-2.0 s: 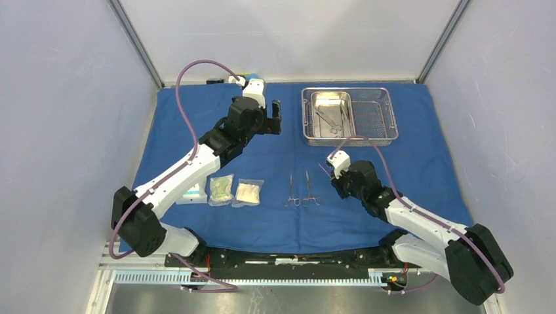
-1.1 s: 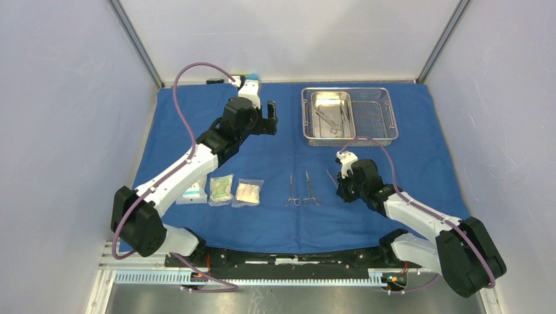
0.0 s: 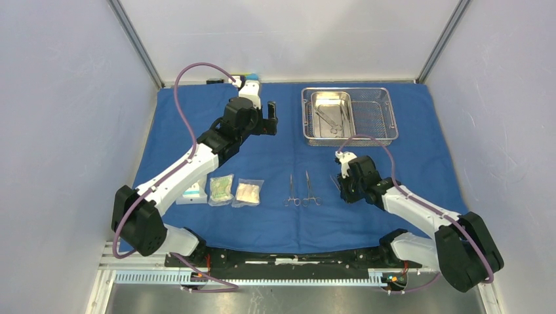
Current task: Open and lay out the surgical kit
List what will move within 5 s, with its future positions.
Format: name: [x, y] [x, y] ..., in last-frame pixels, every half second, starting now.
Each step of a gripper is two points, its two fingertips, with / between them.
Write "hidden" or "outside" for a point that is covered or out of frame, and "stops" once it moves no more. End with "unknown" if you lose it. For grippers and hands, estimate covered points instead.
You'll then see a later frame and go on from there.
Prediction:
robot's right gripper: [341, 196]/[343, 195] [337, 198]/[341, 196] [338, 197]/[341, 195] [338, 189]/[349, 182] [353, 192]/[357, 185] [354, 202]/[356, 196] [353, 204]/[353, 199] [352, 213]/[352, 208] [353, 217]/[352, 212] [353, 225]/[352, 221] [347, 212]/[345, 208]

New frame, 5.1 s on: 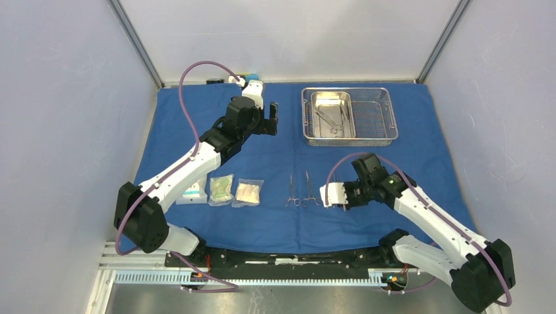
robot's right gripper: [344, 200]/[343, 196] [341, 193]/[341, 190] [344, 202]/[344, 199] [341, 203]/[341, 201] [342, 203]/[342, 200] [333, 185]/[335, 177] [330, 180]/[333, 173] [330, 177]/[333, 172] [332, 175]/[334, 172] [328, 180]/[333, 171] [333, 184]/[340, 174]

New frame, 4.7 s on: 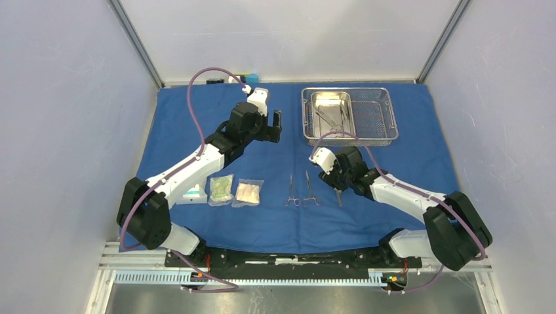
thin metal scalpel handle: [337, 191] [339, 191] [340, 191] [343, 192] [349, 190] [349, 189] [344, 191] [349, 192] [353, 193] [350, 191] [349, 192]
robot's right gripper: [330, 183]/[337, 173] [334, 184]/[340, 176] [336, 187]/[341, 180] [338, 187]/[341, 182] [343, 185]/[345, 183] [339, 186]/[341, 184] [333, 190]/[334, 189] [345, 185]/[346, 185] [351, 185]/[352, 185] stops

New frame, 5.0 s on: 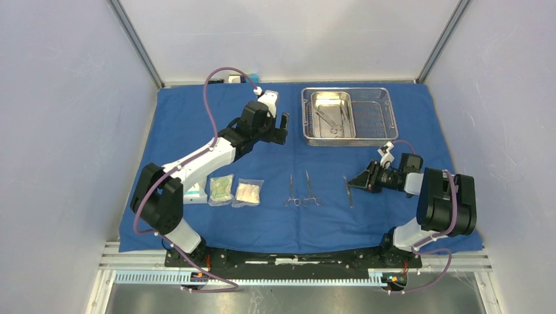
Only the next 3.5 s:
robot's left gripper: [264, 127]/[286, 132] [272, 127]/[294, 136] [277, 133]/[298, 144] [278, 133]/[298, 145] [277, 133]/[298, 145] [278, 134]/[298, 146] stops
robot's right gripper: [349, 182]/[351, 184] [348, 170]/[355, 168] [344, 178]/[352, 174] [345, 178]/[349, 176] [346, 176]/[347, 176] [346, 174]/[346, 174] [335, 177]/[335, 177] [339, 180]/[340, 180]

